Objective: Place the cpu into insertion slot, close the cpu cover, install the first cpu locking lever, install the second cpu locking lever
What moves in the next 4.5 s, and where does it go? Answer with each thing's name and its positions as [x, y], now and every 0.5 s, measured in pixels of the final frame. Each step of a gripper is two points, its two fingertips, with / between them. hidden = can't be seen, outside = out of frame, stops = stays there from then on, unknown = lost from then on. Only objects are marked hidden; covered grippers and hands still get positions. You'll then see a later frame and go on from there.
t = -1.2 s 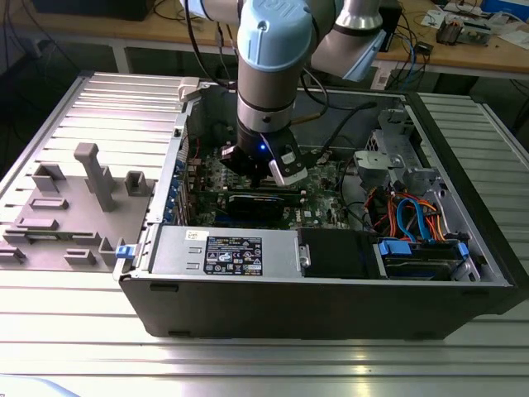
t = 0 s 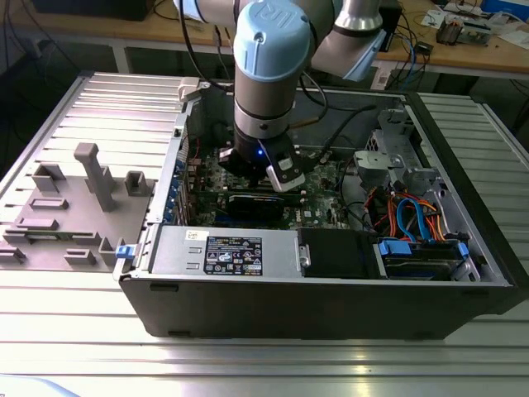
gripper: [243, 184]/[242, 184] [240, 185]/[240, 185] [239, 185]/[239, 185] [238, 186]/[238, 186] [237, 186]/[237, 186] [237, 185]/[237, 185] [236, 184]/[236, 184] [235, 183]/[235, 183] [235, 177]/[235, 177] [235, 175]/[235, 175]

